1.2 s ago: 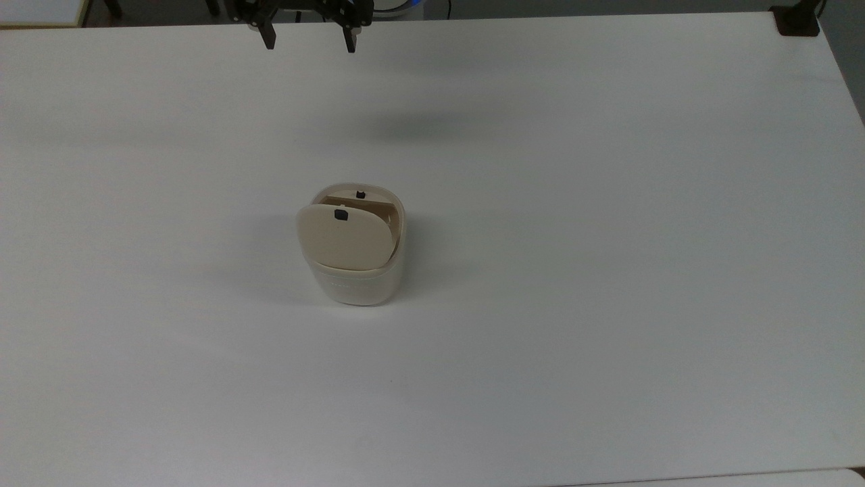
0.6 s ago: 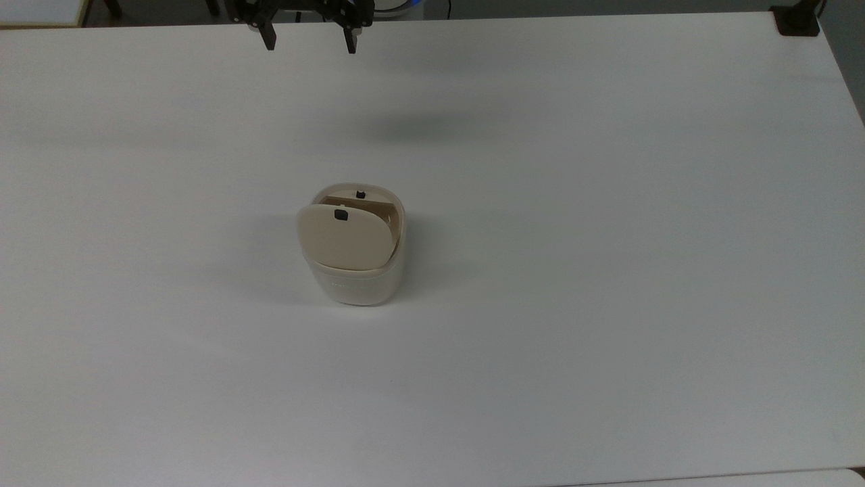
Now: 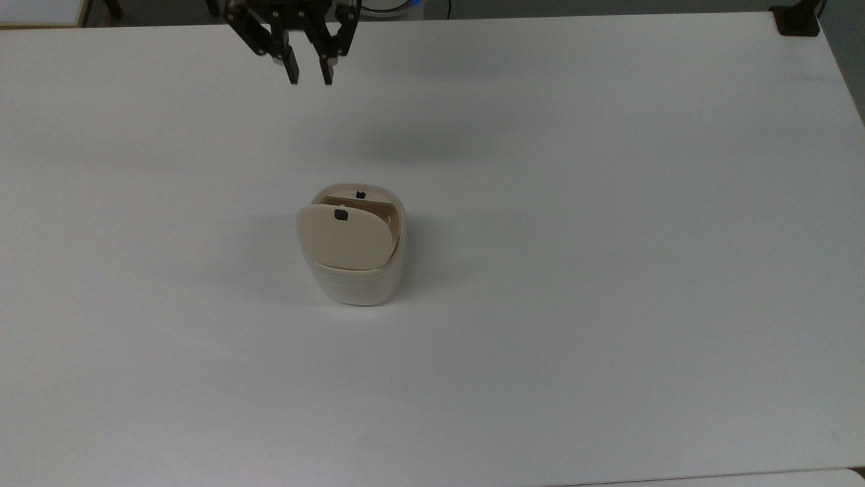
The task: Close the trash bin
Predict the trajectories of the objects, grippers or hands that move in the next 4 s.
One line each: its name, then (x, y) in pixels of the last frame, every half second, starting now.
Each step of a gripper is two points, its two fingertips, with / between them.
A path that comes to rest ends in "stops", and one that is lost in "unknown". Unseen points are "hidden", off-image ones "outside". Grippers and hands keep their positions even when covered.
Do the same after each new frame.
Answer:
gripper: (299, 82)/(329, 82) (315, 179)/(316, 179) (332, 262)/(333, 262) (346, 233)/(346, 233) (352, 213)/(353, 213) (358, 217)/(358, 217) (345, 194)/(346, 194) (307, 77)/(347, 79) (288, 49)/(362, 52)

